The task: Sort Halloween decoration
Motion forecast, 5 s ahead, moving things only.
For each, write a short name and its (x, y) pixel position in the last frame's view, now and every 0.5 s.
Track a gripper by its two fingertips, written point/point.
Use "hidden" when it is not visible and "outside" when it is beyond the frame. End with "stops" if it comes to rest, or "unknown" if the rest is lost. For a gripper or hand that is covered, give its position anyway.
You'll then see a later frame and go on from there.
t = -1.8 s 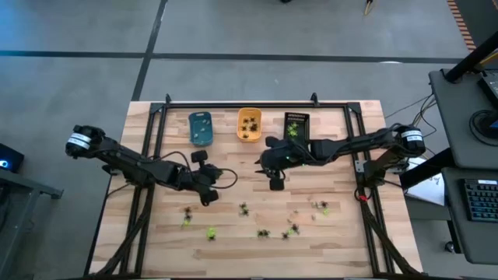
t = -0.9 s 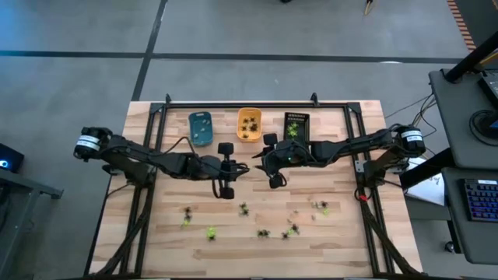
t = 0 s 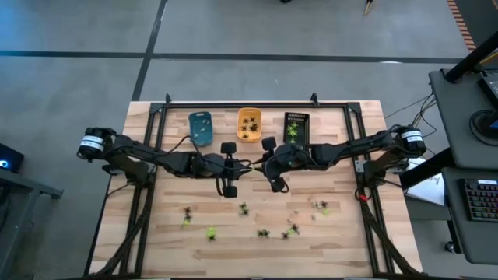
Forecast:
robot's left gripper: (251, 169)/(251, 169) (250, 163)/(250, 165) (247, 162)/(247, 166) (240, 160)/(241, 163) (240, 159)/(241, 163) (239, 160)/(240, 164) (226, 168)/(227, 172) (216, 172)/(217, 178) (215, 172)/(216, 177) (215, 172)/(215, 176) (214, 173)/(214, 173)
robot's right gripper: (253, 168)/(253, 165) (254, 168)/(254, 168) (254, 162)/(254, 162) (284, 130)/(284, 130) (296, 124)/(296, 123) (292, 125)/(297, 122) (287, 129)/(290, 125) (280, 138)/(283, 134) stops

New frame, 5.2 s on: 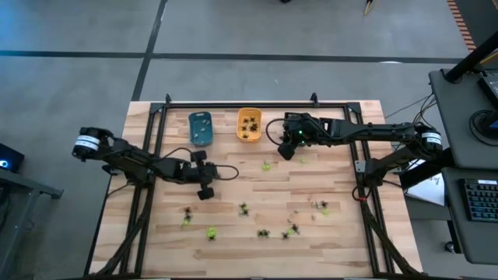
black toy spider: hidden hidden hidden (221, 179) (223, 177) (234, 184) (234, 184) (234, 184) (237, 184) stops
robot's left gripper: (216, 173)/(216, 173) (219, 179)/(219, 180) (216, 176)/(216, 181) (216, 179)/(216, 180) (219, 178)/(219, 178) (224, 176)/(224, 176) (227, 179)/(227, 180) (235, 180)/(235, 187) (234, 181)/(234, 188) (234, 183)/(234, 187) (229, 181)/(230, 184)
robot's right gripper: (280, 138)/(283, 134) (281, 139)/(283, 135) (280, 141)/(283, 137) (280, 141)/(282, 138) (280, 143)/(282, 140) (259, 163)/(260, 157) (250, 168)/(251, 160) (251, 168)/(252, 159) (251, 168)/(252, 159) (251, 168)/(252, 159) (244, 183)/(243, 175)

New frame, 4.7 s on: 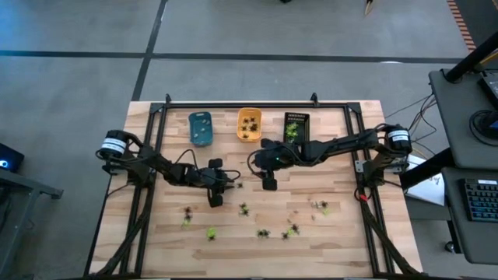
robot's left gripper: (233, 182)/(233, 186) (227, 179)/(227, 183) (226, 173)/(226, 177) (226, 171)/(226, 175) (226, 170)/(226, 174) (227, 170)/(227, 174) (227, 169)/(227, 173) (227, 172)/(227, 176) (232, 178)/(232, 182) stops
robot's right gripper: (251, 175)/(251, 166) (242, 185)/(240, 177) (241, 188)/(240, 180) (238, 190)/(237, 182) (238, 189)/(237, 184) (237, 187)/(237, 184) (232, 168)/(232, 165) (237, 166)/(237, 163) (245, 175)/(246, 172) (242, 181)/(244, 177) (239, 182)/(242, 176)

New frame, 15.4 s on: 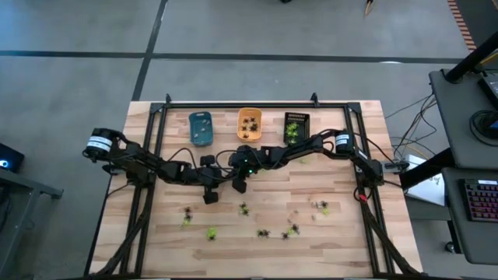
black toy spider: (230, 178) (230, 175) hidden (250, 123) stops
robot's left gripper: (224, 181)/(224, 182) (218, 176)/(219, 181) (220, 171)/(220, 176) (217, 168)/(217, 173) (203, 177)/(205, 181) (183, 188)/(187, 193) (184, 200)/(189, 206) (187, 207)/(189, 215) (188, 207)/(190, 213) (190, 207)/(190, 210) (193, 207)/(193, 207)
robot's right gripper: (227, 177)/(227, 177) (230, 170)/(230, 169) (247, 122)/(247, 122) (253, 116)/(253, 116) (251, 117)/(254, 114) (252, 129)/(254, 125) (248, 141)/(249, 137) (247, 143)/(248, 140) stops

